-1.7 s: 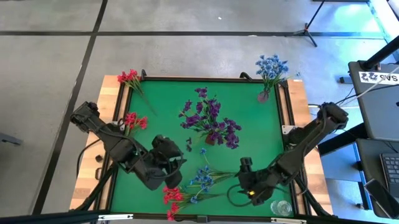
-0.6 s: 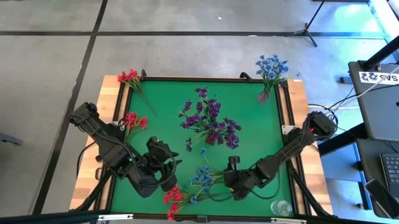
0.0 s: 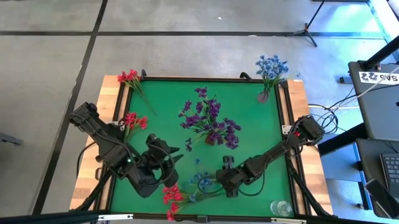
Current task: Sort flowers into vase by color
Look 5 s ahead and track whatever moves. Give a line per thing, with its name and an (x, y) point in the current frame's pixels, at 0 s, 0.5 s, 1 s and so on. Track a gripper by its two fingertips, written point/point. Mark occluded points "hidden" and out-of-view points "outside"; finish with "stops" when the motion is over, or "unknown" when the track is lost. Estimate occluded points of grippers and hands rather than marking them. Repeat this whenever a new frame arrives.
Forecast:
blue flower bunch: (208, 182) (218, 185) (254, 157) (290, 100) (299, 93) (301, 109) (291, 119) (275, 109) (280, 86) (283, 77) (281, 76)
robot's left gripper: (180, 149)/(183, 155) (180, 147)/(184, 153) (181, 144)/(185, 149) (184, 141)/(188, 146) (190, 128)/(193, 132) (192, 123)/(193, 124) (192, 122)/(192, 122) (192, 125)/(192, 125) (192, 129)/(192, 129) (192, 133)/(192, 133) (192, 136)/(192, 136)
robot's right gripper: (220, 180)/(220, 175) (226, 184)/(226, 184) (256, 177)/(256, 176) (282, 96)/(282, 96) (285, 98)/(285, 97) (287, 107)/(287, 107) (276, 119)/(276, 119) (255, 107)/(255, 107) (265, 86)/(266, 86) (274, 78)/(274, 78) (276, 77)/(276, 77)

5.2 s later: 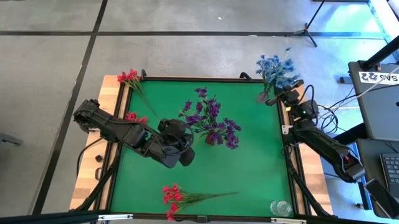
blue flower bunch: (281, 76) (272, 74) (274, 73) (274, 73) (274, 74) (276, 75) (279, 77) (279, 77) (280, 79) stops
robot's left gripper: (192, 136)/(192, 136) (192, 136)/(192, 136) (192, 136)/(192, 136) (193, 136)/(193, 137) (193, 136)/(193, 137) (193, 137)/(193, 137) (195, 137)/(195, 137) (195, 138)/(195, 138) (195, 138)/(195, 138) (195, 137)/(195, 137) (173, 173)/(173, 173)
robot's right gripper: (273, 77)/(273, 77) (267, 79)/(267, 79) (266, 79)/(268, 78) (265, 80)/(267, 79) (263, 83)/(268, 79) (265, 85)/(271, 80) (270, 91)/(276, 87) (270, 92)/(277, 88) (271, 98)/(279, 95) (279, 104)/(287, 100) (288, 103)/(292, 96)

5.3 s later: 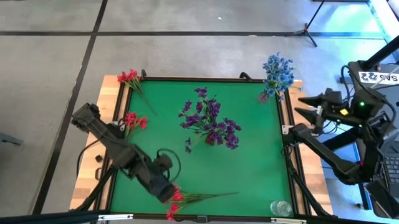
robot's left gripper: (166, 186)/(166, 186) (166, 199)/(166, 199) (163, 196)/(163, 197) (162, 197)/(163, 197) (165, 195)/(165, 195) (162, 196)/(162, 196) (154, 190)/(154, 190) (152, 192)/(152, 192) (155, 189)/(155, 189) (157, 188)/(157, 188) (159, 185)/(159, 186)
robot's right gripper: (294, 108)/(297, 99) (302, 101)/(302, 91) (288, 80)/(287, 72) (283, 103)/(275, 93) (319, 158)/(301, 152) (290, 177)/(277, 167) (239, 203)/(235, 190) (217, 209)/(215, 196) (197, 203)/(195, 192) (193, 203)/(191, 192) (199, 201)/(197, 194)

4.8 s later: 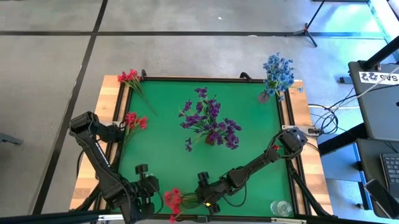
red flower bunch: (188, 201) (183, 201) (178, 201) (173, 200) (196, 196) (218, 193) (232, 190) (239, 190) (238, 190) (236, 190) (233, 190)
robot's left gripper: (159, 186)/(159, 186) (159, 185)/(159, 185) (159, 182)/(159, 182) (158, 184)/(158, 184) (155, 182)/(155, 182) (158, 176)/(158, 176) (161, 173)/(161, 173) (161, 175)/(161, 175) (164, 181)/(164, 181) (162, 182)/(162, 182) (152, 180)/(152, 180)
robot's right gripper: (199, 203)/(196, 193) (200, 198)/(200, 197) (194, 199)/(194, 198) (181, 198)/(181, 197) (184, 194)/(184, 194) (226, 189)/(226, 188) (250, 193)/(250, 192) (249, 199)/(249, 187) (235, 198)/(235, 187) (237, 200)/(237, 189) (233, 194)/(230, 184)

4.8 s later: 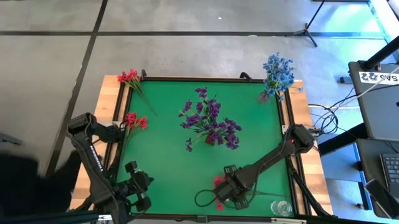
red flower bunch: (234, 190) (232, 189) (219, 194) (253, 192) (287, 191) (315, 189) (320, 189) (318, 193) (307, 204) (300, 202) (293, 200)
robot's left gripper: (154, 179)/(154, 179) (155, 177)/(155, 177) (157, 175)/(157, 175) (163, 169)/(164, 169) (172, 159)/(173, 159) (179, 155)/(179, 155) stops
robot's right gripper: (235, 196)/(232, 185) (230, 192)/(228, 186) (219, 194)/(219, 194) (244, 202)/(244, 202) (286, 211)/(286, 210) (315, 197)/(315, 197) (318, 196)/(318, 196) (317, 200)/(317, 200) (303, 211)/(303, 210) (297, 211)/(294, 210) (300, 209)/(289, 204)

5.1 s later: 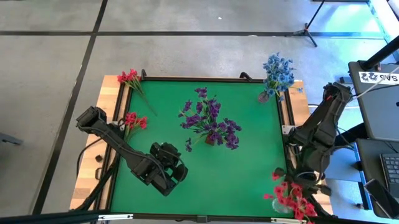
red flower bunch: (133, 85) (133, 85) (133, 85) (133, 85) (133, 85) (133, 85) (133, 85) (133, 83) (135, 77) (144, 86) (152, 96)
robot's left gripper: (181, 154)/(181, 154) (173, 152)/(173, 152) (147, 130)/(147, 130) (132, 111)/(132, 111) (138, 94)/(142, 91) (139, 96)/(145, 92) (140, 97)/(145, 93) (141, 97)/(143, 96) (149, 86)/(149, 86) (163, 87)/(163, 87) (162, 116)/(162, 116)
robot's right gripper: (301, 206)/(290, 202) (304, 189)/(294, 183) (295, 180)/(289, 173) (282, 167)/(278, 160) (269, 142)/(268, 135) (268, 115)/(271, 108) (271, 99)/(275, 93) (270, 95)/(274, 89) (270, 95)/(274, 89) (268, 97)/(271, 91) (267, 104)/(266, 98)

